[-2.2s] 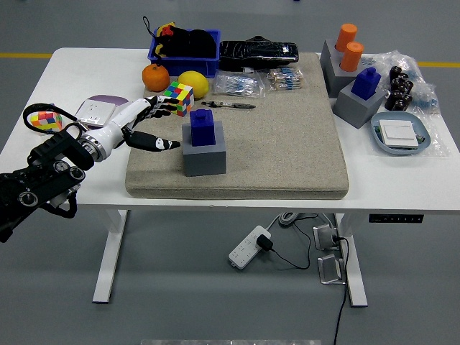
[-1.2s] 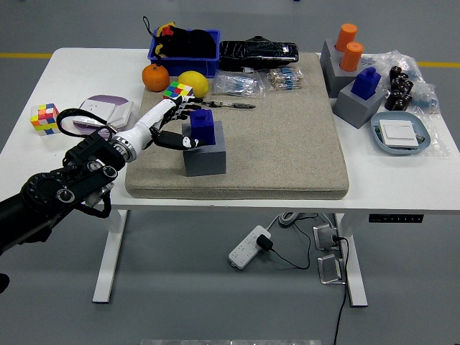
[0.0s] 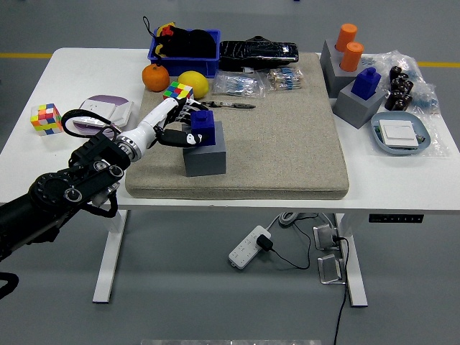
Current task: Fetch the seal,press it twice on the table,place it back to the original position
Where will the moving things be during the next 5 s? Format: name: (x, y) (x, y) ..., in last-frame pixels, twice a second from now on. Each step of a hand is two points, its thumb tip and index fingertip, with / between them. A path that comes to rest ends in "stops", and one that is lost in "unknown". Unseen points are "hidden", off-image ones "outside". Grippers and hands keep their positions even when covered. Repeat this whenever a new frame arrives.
blue block seal: (203, 128) (201, 122) (185, 109) (149, 125) (160, 145) (165, 154) (162, 151) (158, 123) (173, 89) (204, 100) (202, 117)
white and black robot hand: (203, 138)/(208, 109) (204, 130)/(204, 101) (187, 117)/(186, 87) (151, 133)/(151, 105) (161, 152)/(161, 125) (166, 161)/(166, 135) (163, 157)/(162, 131) (158, 130)/(158, 102) (173, 98)/(172, 65) (203, 109)/(204, 76) (202, 125)/(206, 95)

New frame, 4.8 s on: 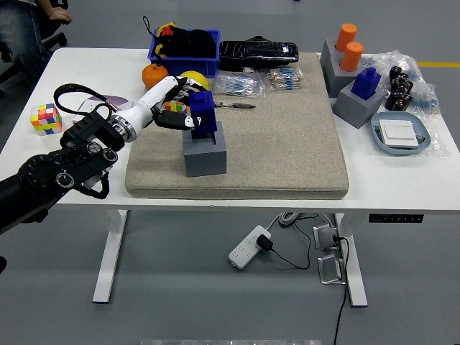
blue block seal: (203, 113) (202, 124) (203, 129) stops
white and black robot hand: (202, 121)/(206, 91) (202, 132)/(206, 103) (205, 137)/(208, 109) (206, 136)/(210, 108) (206, 139)/(212, 107) (207, 132)/(205, 93) (182, 113)/(164, 76) (121, 103)/(96, 70) (95, 115)/(65, 77) (91, 110)/(60, 72) (87, 104)/(56, 66)

